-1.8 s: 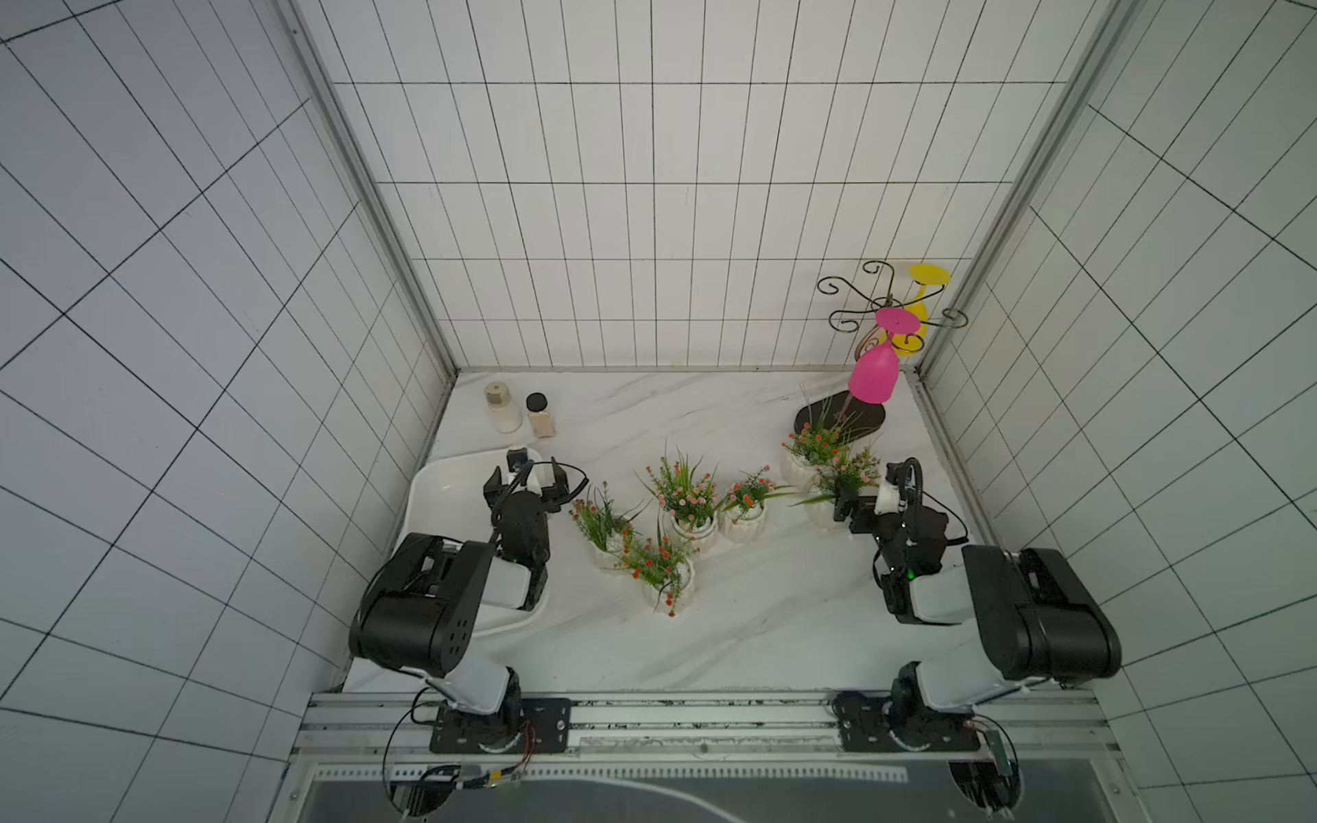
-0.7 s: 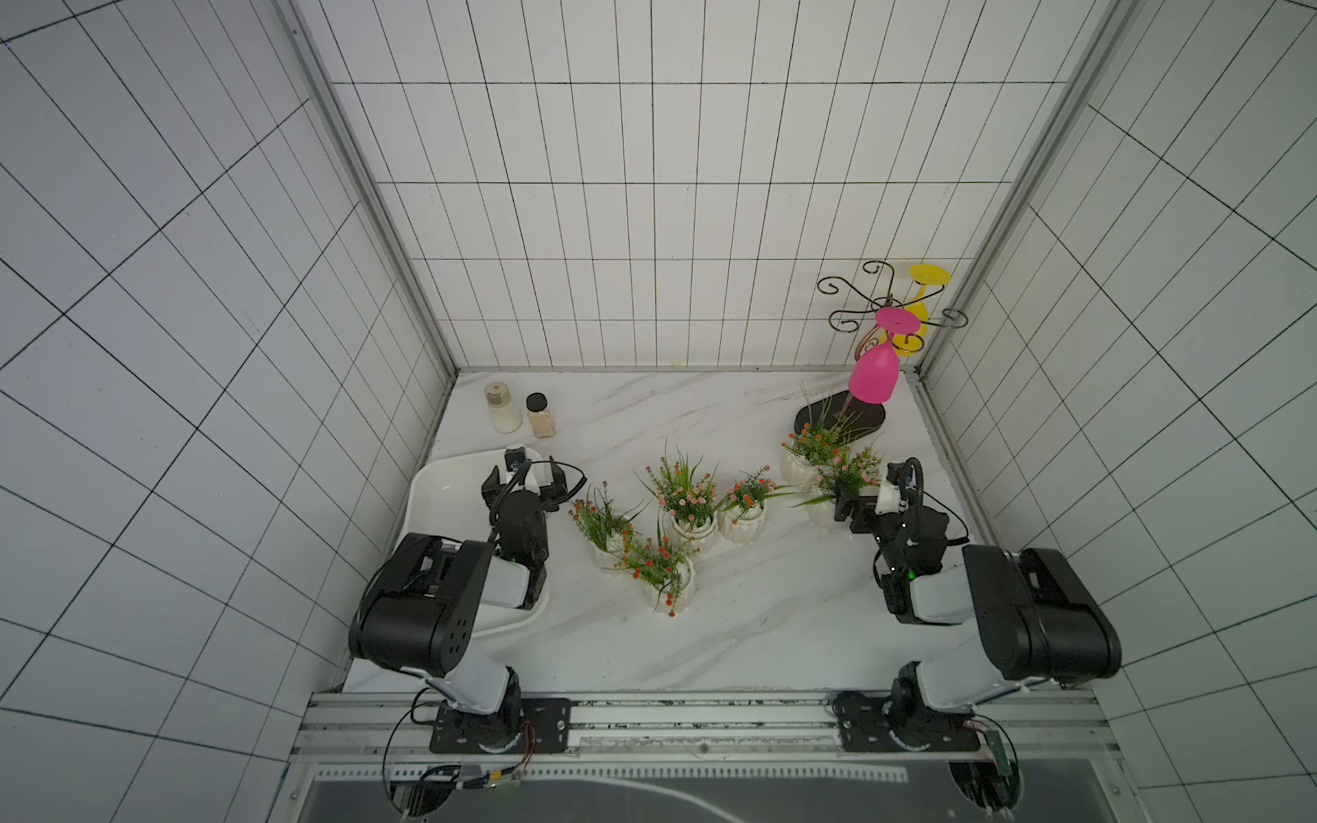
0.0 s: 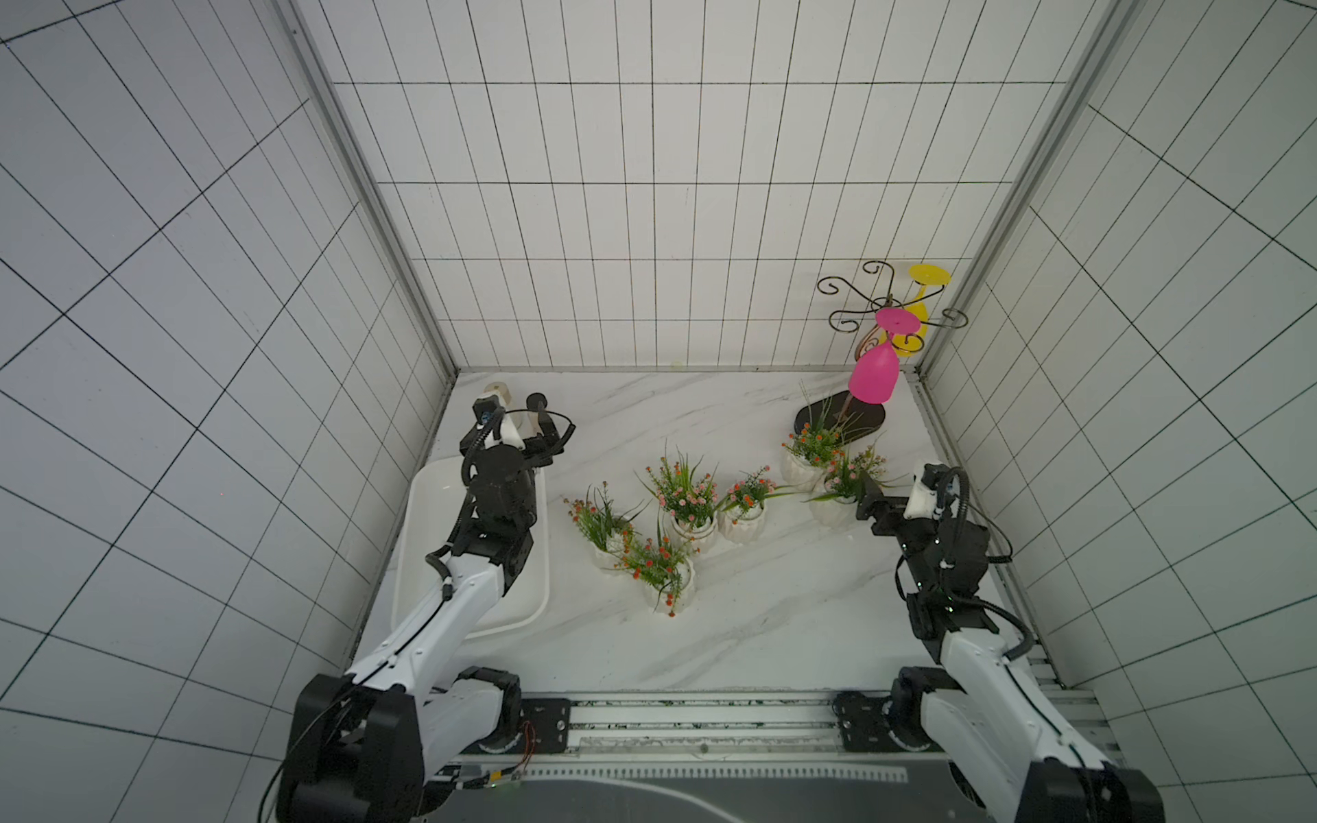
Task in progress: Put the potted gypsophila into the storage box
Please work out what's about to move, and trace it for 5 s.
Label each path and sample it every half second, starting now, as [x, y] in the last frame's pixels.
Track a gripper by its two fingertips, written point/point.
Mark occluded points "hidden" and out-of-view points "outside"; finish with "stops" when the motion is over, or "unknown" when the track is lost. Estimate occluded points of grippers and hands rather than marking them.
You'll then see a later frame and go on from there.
white storage box: [475, 539] [475, 539] [475, 539] [475, 539] [485, 529] [494, 522] stops
robot's left gripper: [484, 421]/[540, 407] [507, 455]/[559, 444] [517, 494]/[543, 489] [538, 505]/[550, 503] [561, 502]/[565, 501] [559, 484]/[587, 481] [529, 457]/[561, 445] [543, 481]/[576, 470] [559, 519]/[611, 520] [562, 568]/[613, 566] [577, 564]/[625, 564]
robot's right gripper: [864, 472]/[915, 474] [829, 496]/[870, 484] [790, 526]/[821, 516] [777, 542]/[808, 533] [770, 551]/[798, 539] [753, 571]/[778, 543] [703, 620]/[722, 569] [691, 616]/[710, 563] [711, 586]/[737, 545] [722, 573]/[748, 539] [724, 569]/[749, 537]

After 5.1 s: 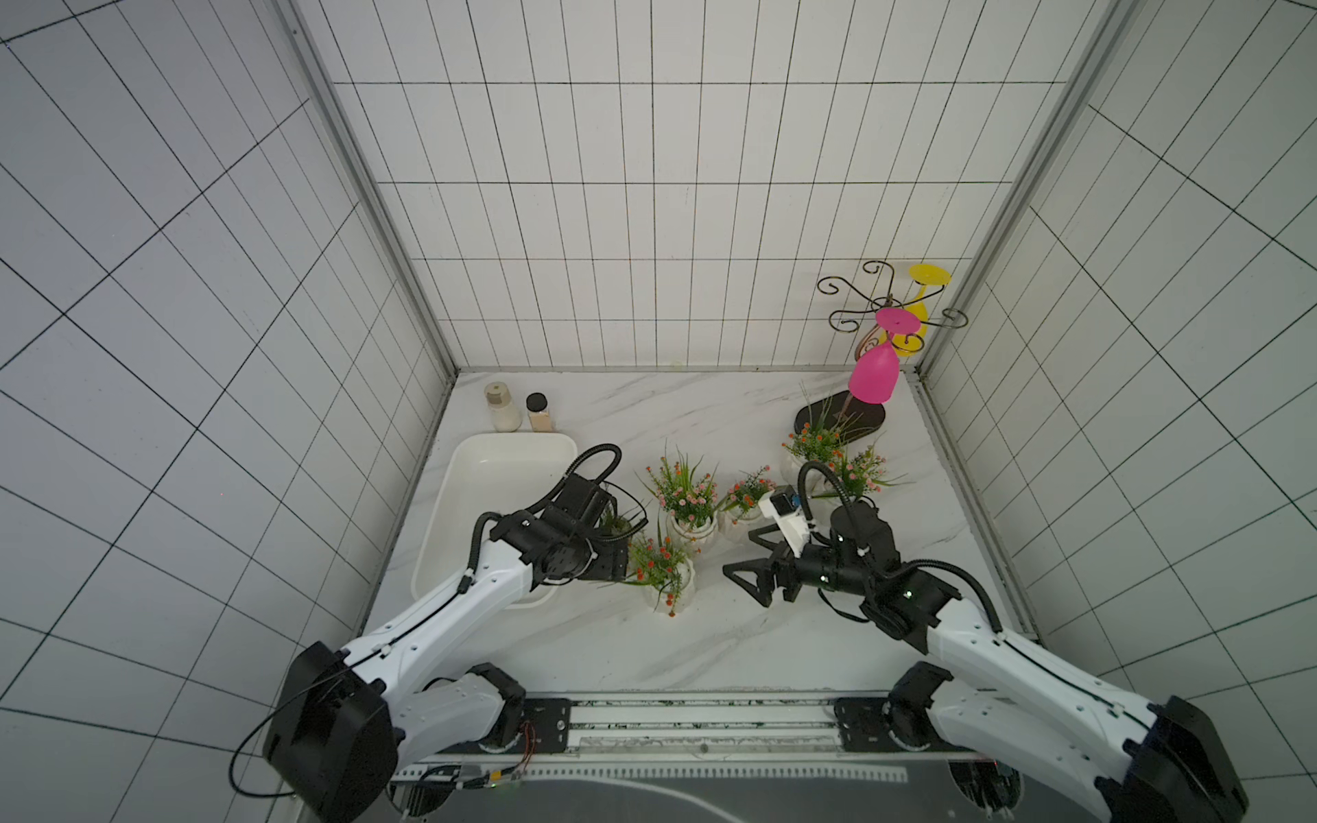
flowering plant in white pot: [609, 533] [611, 534] [613, 535] [613, 535] [612, 535] [608, 533] [603, 527] [594, 508] [583, 485] [554, 467] [522, 457]
robot's left gripper: [581, 562]/[626, 563] [586, 555]/[634, 562] [589, 545]/[636, 555] [594, 536]/[639, 545] [596, 530]/[641, 538] [599, 527]/[640, 535] [587, 526]/[630, 534] [578, 505]/[623, 513] [574, 477]/[621, 485] [534, 459]/[582, 460] [497, 450]/[544, 443]

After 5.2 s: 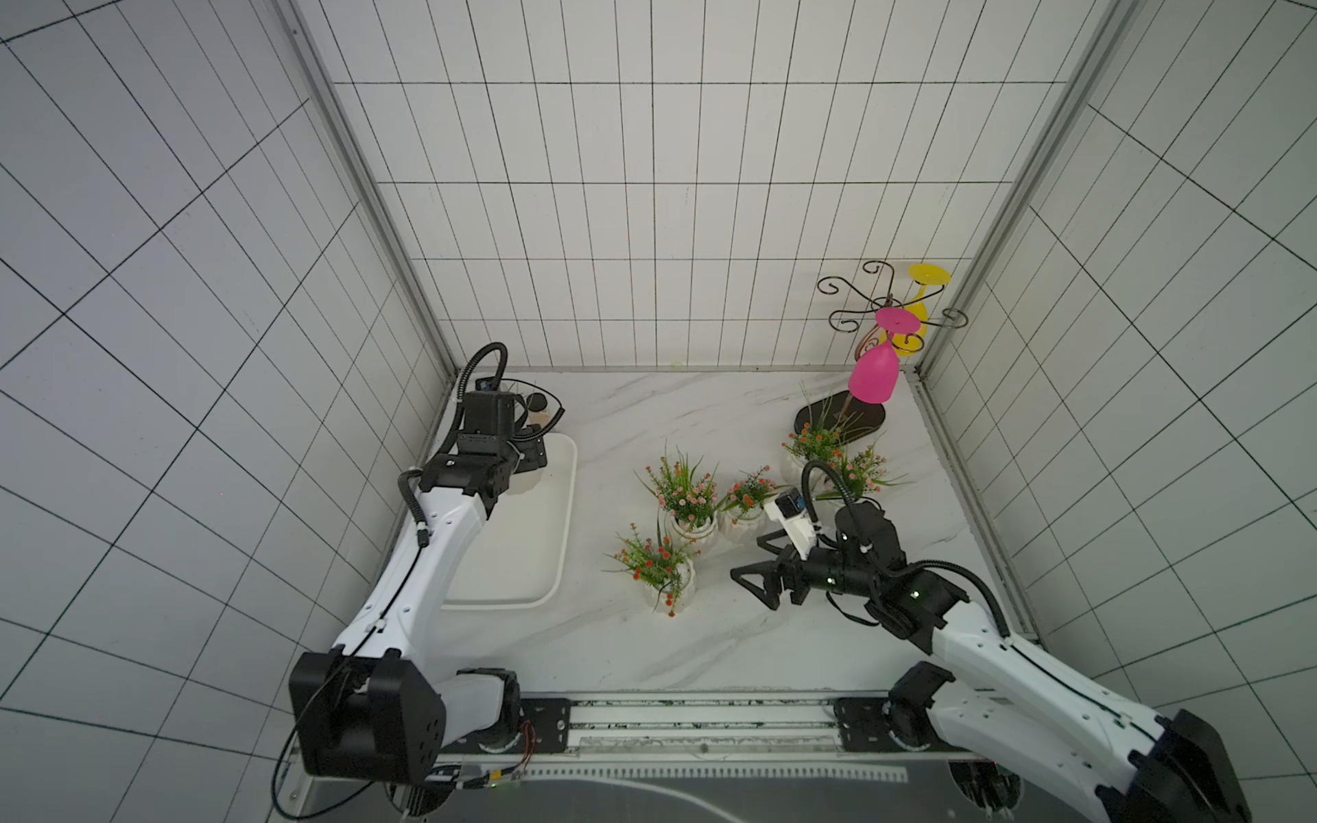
flowering plant in white pot: [512, 455] [498, 458] [487, 462] [486, 470] stops
robot's left gripper: [486, 449]/[533, 440] [462, 453]/[506, 440] [463, 462]/[505, 449] [466, 470]/[507, 457] [469, 476]/[508, 463] [468, 484]/[513, 469] [465, 485]/[515, 470] [535, 479]/[586, 477] [603, 512]/[654, 523] [600, 546]/[650, 570] [621, 609]/[673, 643]

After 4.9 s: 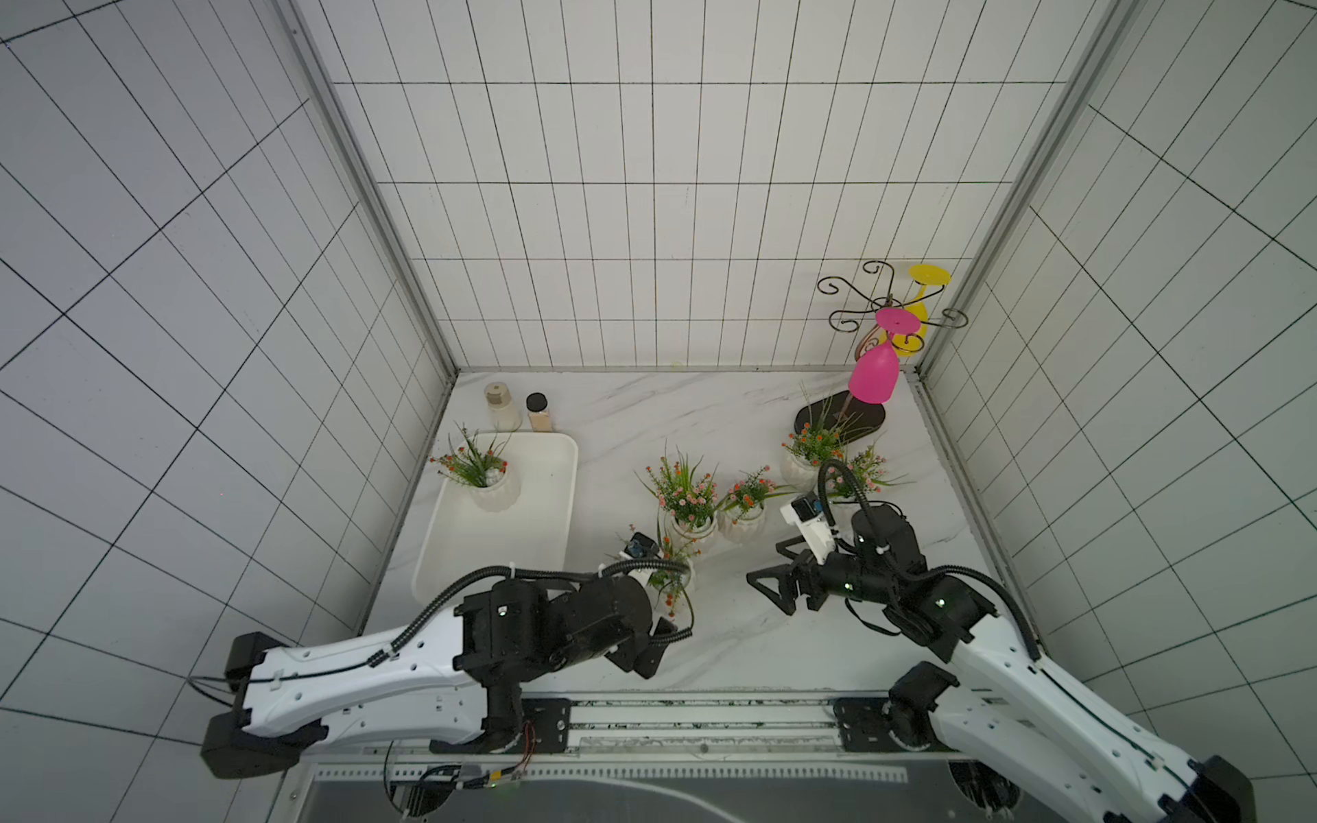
flowering plant in white pot: [661, 570] [661, 570] [661, 570] [661, 570] [661, 570] [661, 568] [656, 566] [654, 556] [652, 538] [650, 510] [641, 474]
robot's left gripper: [622, 597]/[673, 631] [623, 621]/[675, 648] [630, 593]/[683, 608] [635, 581]/[686, 597] [643, 575]/[693, 592] [647, 567]/[693, 581] [645, 567]/[687, 582] [644, 561]/[687, 582] [643, 539]/[687, 563] [642, 508]/[688, 532] [626, 473]/[673, 494]

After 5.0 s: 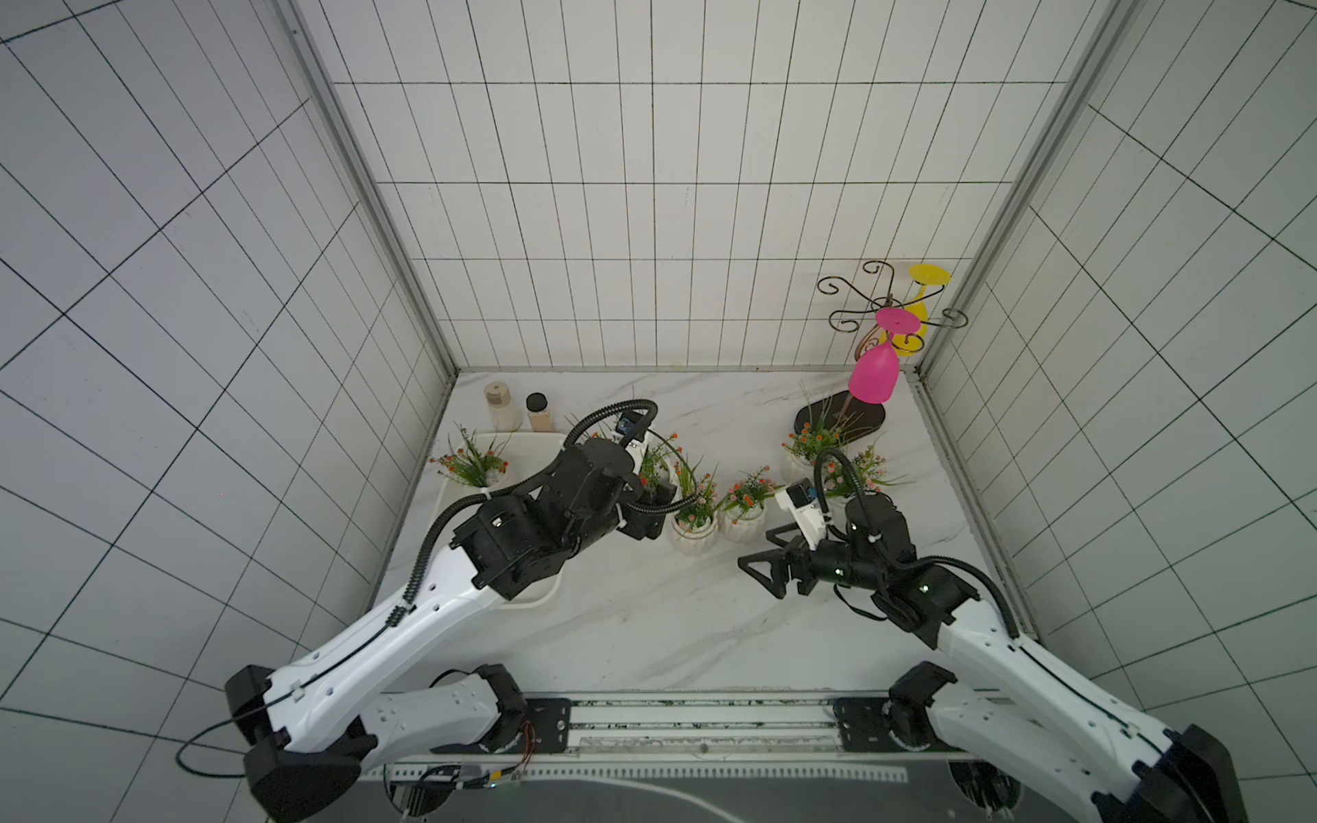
flowering plant in white pot: [640, 471] [618, 439] [583, 423] [560, 422] [541, 431] [541, 447] [538, 453] [535, 461] stops
robot's left gripper: [625, 470]/[672, 490] [601, 434]/[649, 449] [559, 420]/[607, 426] [537, 426]/[583, 429] [520, 432]/[565, 431] [523, 446]/[565, 444] [521, 455]/[562, 452] [522, 466]/[561, 462] [516, 468]/[563, 462] [503, 457]/[553, 448] [563, 514]/[600, 514]

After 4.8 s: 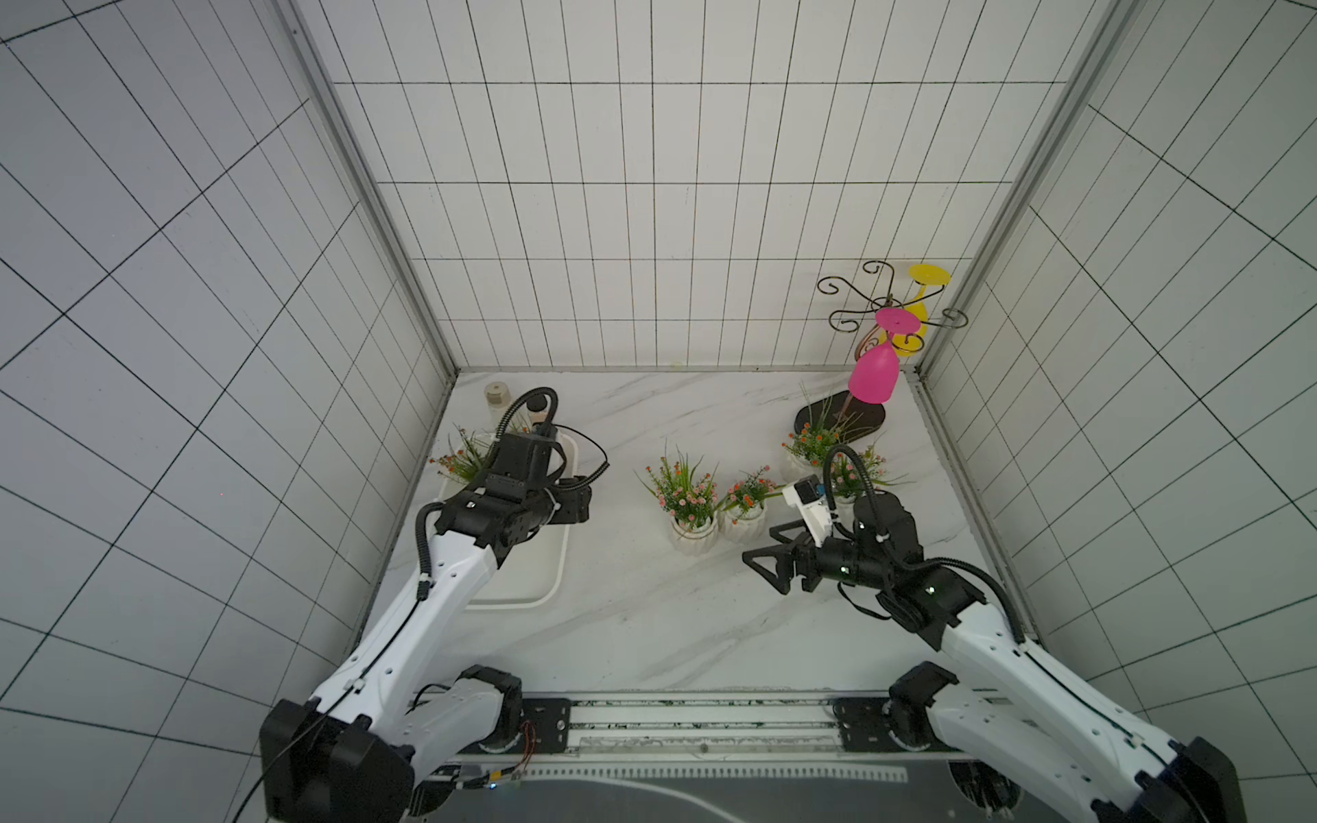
white storage box: [500, 518] [500, 518] [501, 518] [507, 514] [544, 494] [582, 473] [595, 466] stops
flowering plant in white pot: [481, 473] [481, 473] [481, 473] [485, 471] [525, 451] [564, 428] [575, 422] stops
flowering plant in white pot: [529, 459] [529, 459] [529, 459] [533, 457] [572, 439] [609, 422] [621, 416] stops
robot's left gripper: [550, 495]/[588, 493] [560, 528]/[589, 527] [566, 532]/[581, 532] [575, 534]/[579, 534] [614, 517]/[618, 517] [648, 489]/[652, 489] [651, 458]/[677, 460] [597, 461]/[631, 465] [583, 496]/[619, 495] [576, 496]/[612, 494] [596, 501]/[631, 505]
robot's right gripper: [744, 556]/[770, 532] [746, 553]/[772, 530] [747, 552]/[773, 529] [746, 552]/[772, 529] [747, 552]/[773, 529] [749, 550]/[776, 527] [759, 549]/[790, 528] [769, 531]/[807, 512] [756, 525]/[790, 494] [747, 511]/[779, 476] [753, 514]/[787, 481]

